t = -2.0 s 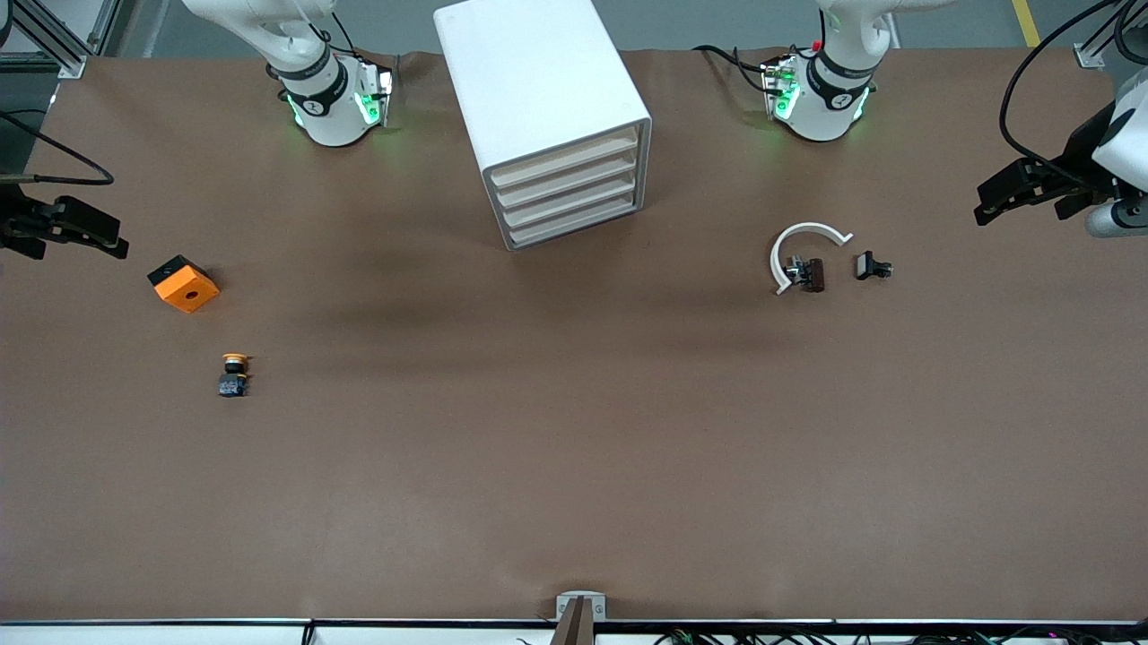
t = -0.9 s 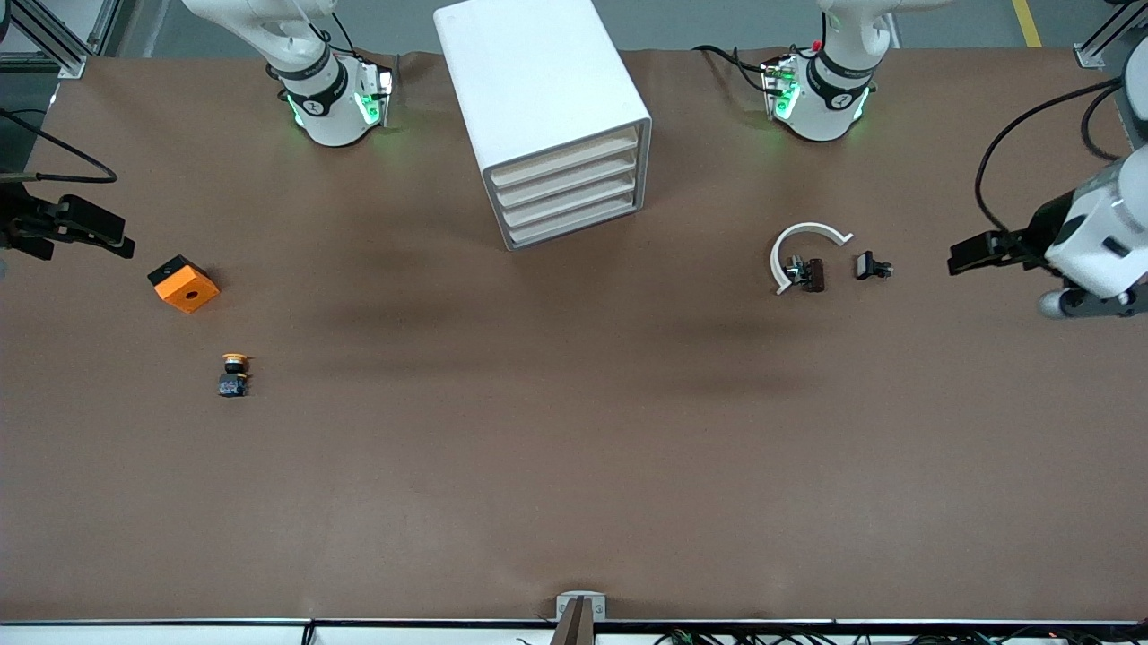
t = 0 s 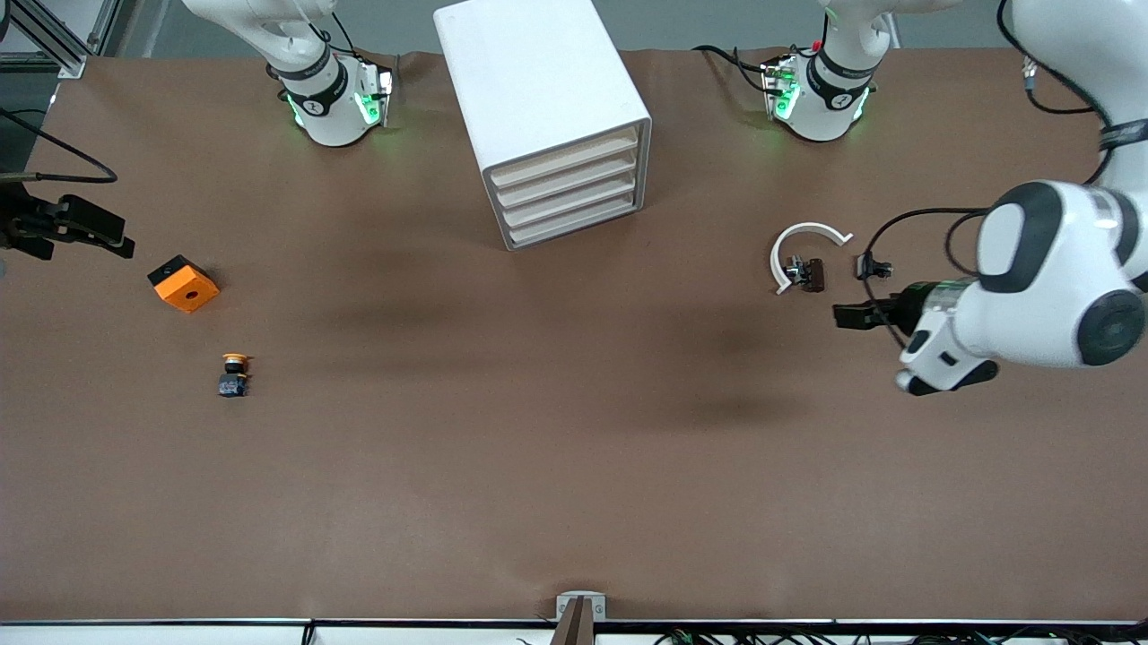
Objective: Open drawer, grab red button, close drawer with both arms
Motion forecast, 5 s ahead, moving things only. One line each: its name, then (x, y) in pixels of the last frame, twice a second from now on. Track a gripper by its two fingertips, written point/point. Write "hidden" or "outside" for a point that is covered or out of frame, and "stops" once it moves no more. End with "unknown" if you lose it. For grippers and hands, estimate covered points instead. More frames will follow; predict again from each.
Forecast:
robot's left gripper: (836, 309)/(889, 296) (766, 317)/(814, 292) (698, 319)/(736, 283) (651, 313)/(667, 266) (631, 280)/(632, 234) (600, 247)/(595, 206) (597, 222)/(591, 188) (594, 203)/(590, 174) (575, 181)/(573, 157) (575, 177)/(574, 161) (577, 170)/(576, 166)

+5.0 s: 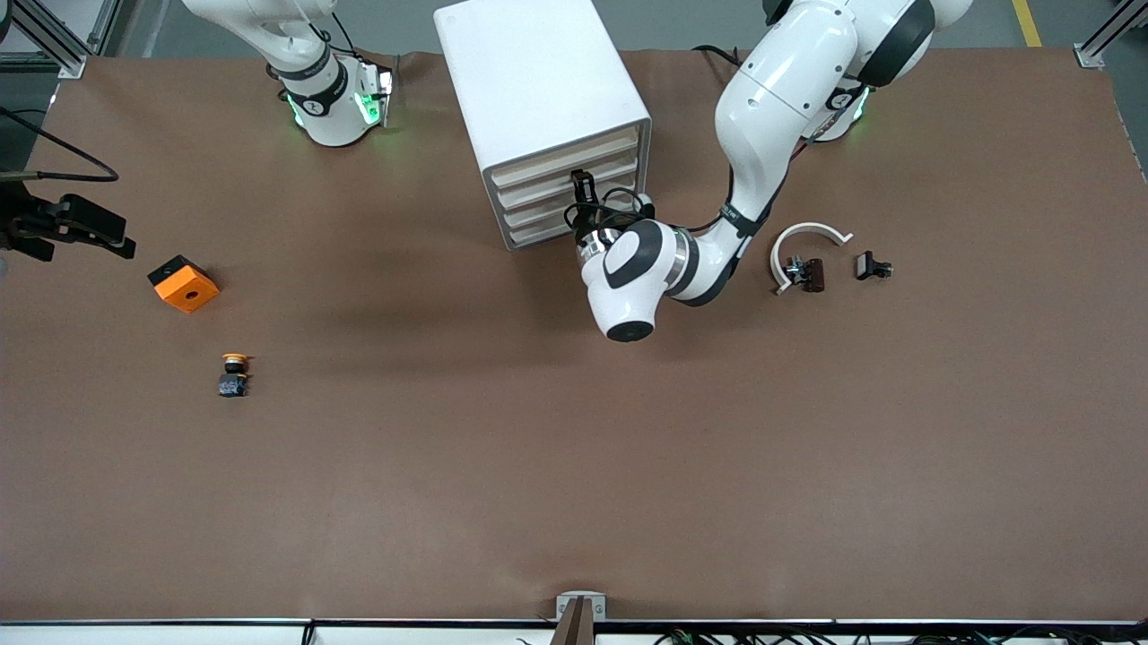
red push button: hidden (567, 174) (578, 191) (579, 204) (579, 204) (579, 204) (579, 204) (579, 204) (579, 204) (579, 204) (560, 209)
white cabinet drawer: (558, 152) (565, 168) (575, 191) (579, 204) stops
robot's left gripper: (577, 171)/(576, 167) (584, 187)/(584, 183) (602, 222)/(602, 218) (610, 251)/(607, 234) (659, 304)/(649, 265) (717, 328)/(716, 276) (739, 327)/(767, 274) (758, 316)/(806, 274) (779, 306)/(831, 275) (749, 283)/(803, 258) (710, 269)/(766, 251)
robot's right gripper: (54, 253)/(129, 251) (45, 257)/(123, 254) (115, 257)/(192, 249) (272, 197)/(340, 217) (433, 169)/(490, 198) (529, 176)/(574, 207) (550, 200)/(591, 230) (560, 194)/(598, 225) (553, 197)/(589, 230) (559, 205)/(582, 226) (564, 210)/(579, 225)

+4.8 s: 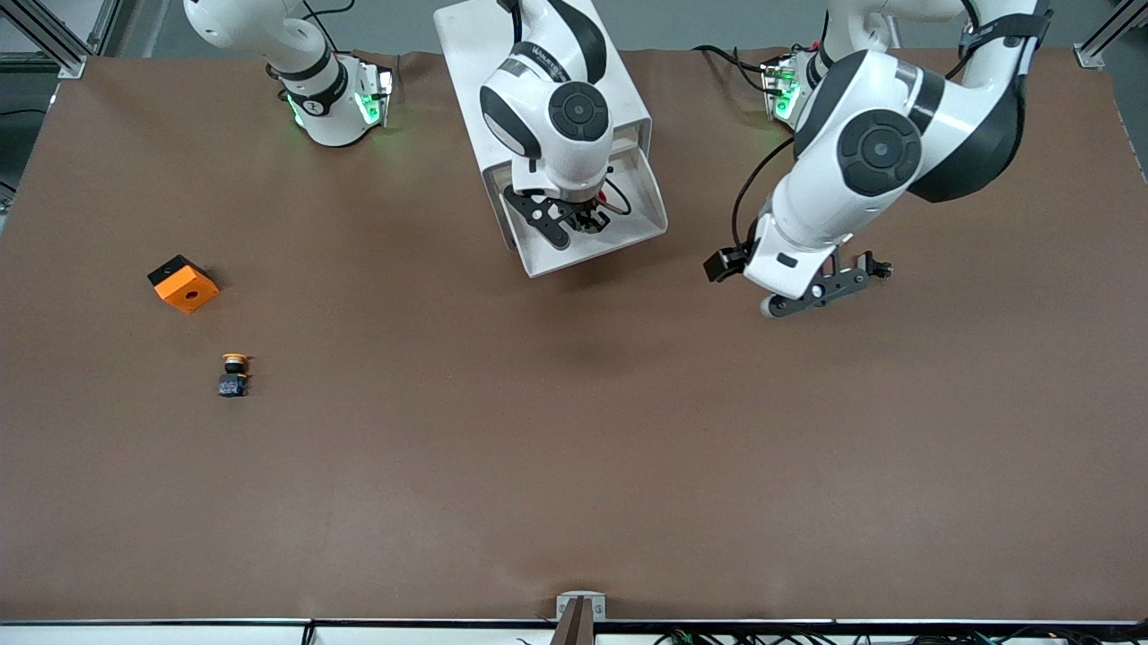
red push button: (579, 204) (519, 218) (460, 232) (371, 263) (285, 320) (260, 371) (268, 379) (276, 386) stops
white cabinet drawer: (579, 204) (579, 204) (579, 204) (579, 204) (573, 189) (562, 160) (558, 152) stops
robot's left gripper: (718, 274)/(774, 255) (693, 265)/(748, 249) (648, 276)/(702, 266) (606, 277)/(655, 272) (581, 253)/(629, 246) (558, 219)/(604, 211) (546, 201)/(591, 192) (550, 214)/(595, 201) (628, 296)/(676, 277) (747, 348)/(801, 329) (880, 345)/(941, 327)
robot's right gripper: (563, 209)/(579, 224) (553, 216)/(568, 232) (470, 230)/(489, 247) (344, 274)/(369, 282) (259, 344)/(285, 345) (243, 392)/(267, 390) (254, 398)/(276, 395) (257, 405)/(279, 403) (257, 403)/(286, 400) (233, 384)/(286, 377) (207, 343)/(266, 338)

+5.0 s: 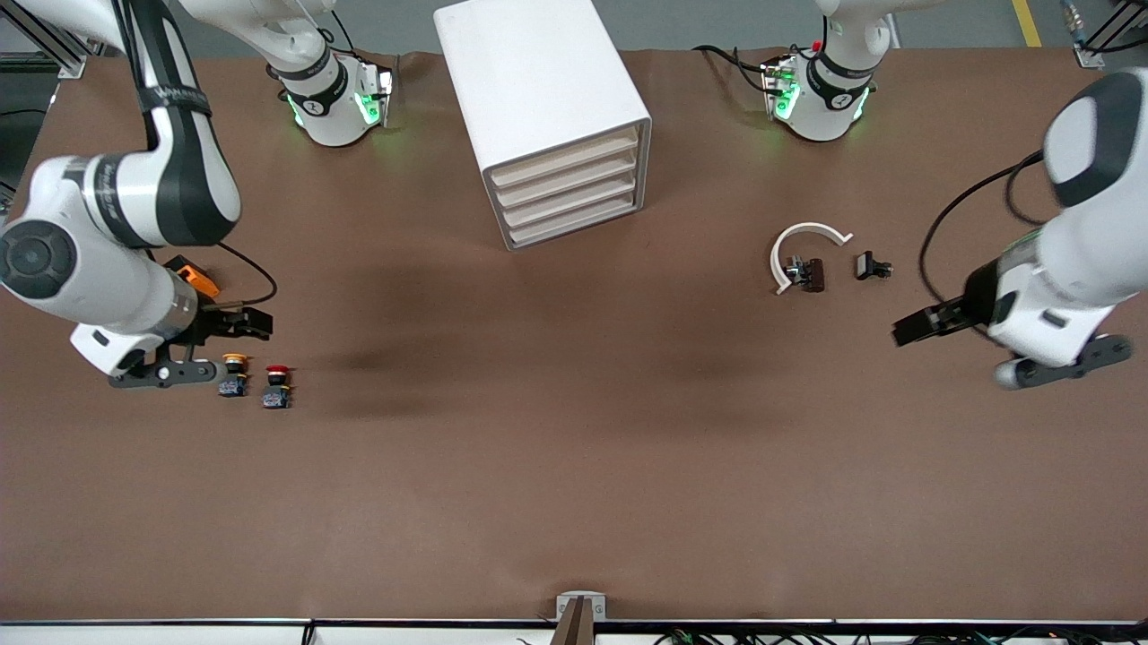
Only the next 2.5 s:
robot's left gripper: (892, 341)/(954, 322) (972, 275)/(1046, 260) (991, 240)/(1066, 226) (984, 210)/(1059, 197) stops
robot's right gripper: (204, 340)/(263, 335) (175, 321)/(239, 316) (103, 269)/(177, 267) (59, 256)/(135, 253) (41, 249)/(121, 245) (41, 247)/(121, 243)

